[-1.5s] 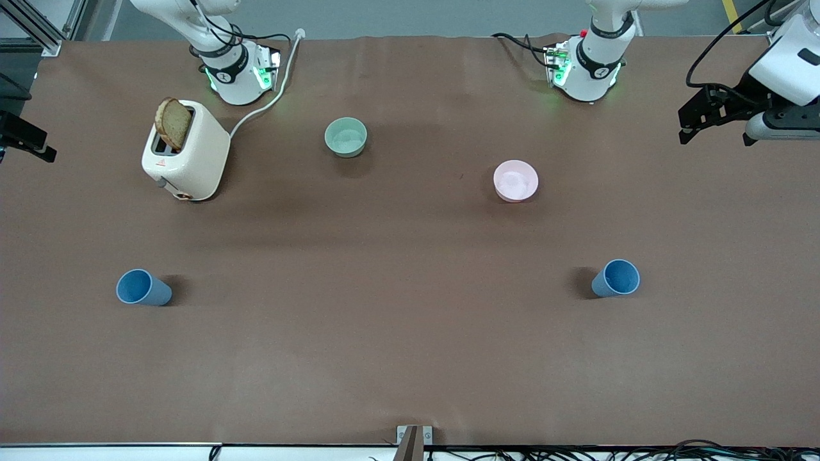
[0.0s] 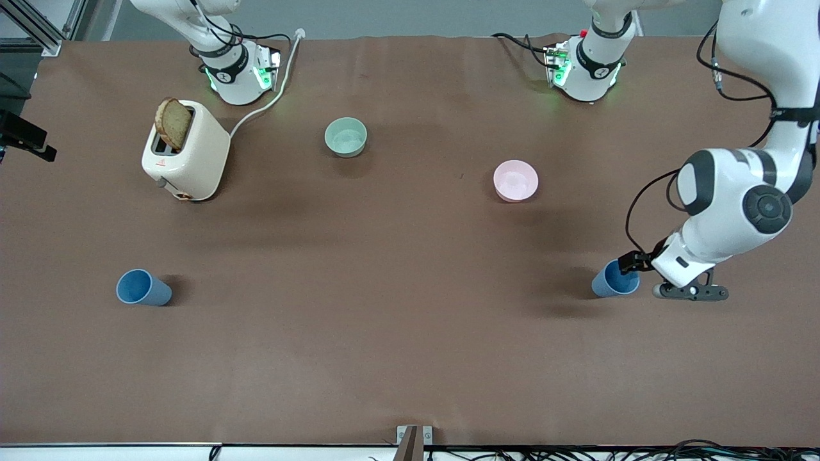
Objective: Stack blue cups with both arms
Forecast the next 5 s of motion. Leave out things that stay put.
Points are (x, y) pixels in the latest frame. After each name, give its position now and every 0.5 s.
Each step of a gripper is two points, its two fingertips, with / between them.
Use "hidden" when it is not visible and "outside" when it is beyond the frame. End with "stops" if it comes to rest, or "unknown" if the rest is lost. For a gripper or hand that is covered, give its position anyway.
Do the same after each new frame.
blue cup: (616, 279) (613, 278) (601, 280) (516, 271) (423, 237) stops
blue cup: (143, 288) (143, 288) (143, 288) (143, 288) (146, 287) (184, 268) (222, 249) (266, 234) (334, 231) (399, 228) (413, 222)
robot's left gripper: (623, 272)/(661, 274) (617, 281)/(633, 282) (616, 284)/(617, 284) (526, 270)/(527, 270) (435, 236)/(437, 236) (423, 244)/(434, 241) (457, 252)/(499, 242) (585, 219)/(641, 214) (651, 168)/(708, 170) (664, 143)/(720, 145) (664, 142)/(720, 144)
robot's right gripper: outside/(52, 156) outside/(41, 170) (33, 242)/(76, 245) (85, 272)/(118, 275) (121, 284)/(140, 284) (133, 284)/(134, 284) (146, 259)/(148, 260) (264, 221)/(266, 221) (356, 214)/(357, 214) (387, 222)/(388, 222) (401, 216)/(402, 217)

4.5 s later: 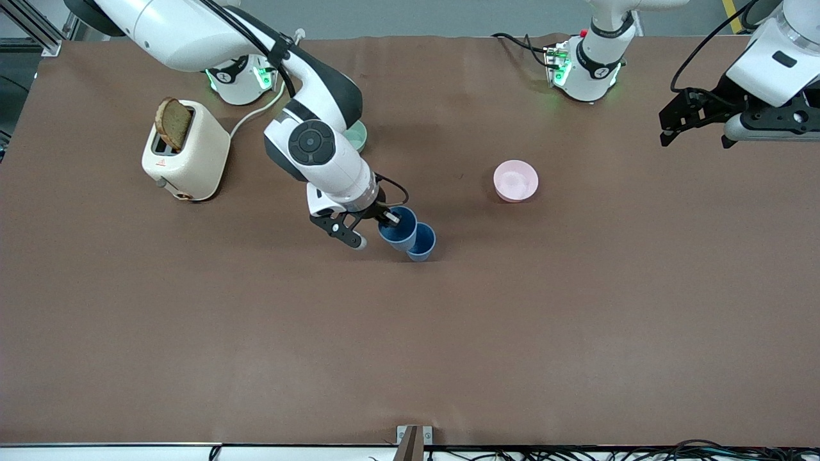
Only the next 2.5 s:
blue cup: (398, 228) (412, 223) (417, 228) (418, 236) stops
robot's right gripper: (386, 222)/(387, 222) (400, 217)/(401, 218) (405, 220)/(406, 221) (395, 219)/(415, 229) (270, 221)/(312, 234) (99, 177)/(150, 186)

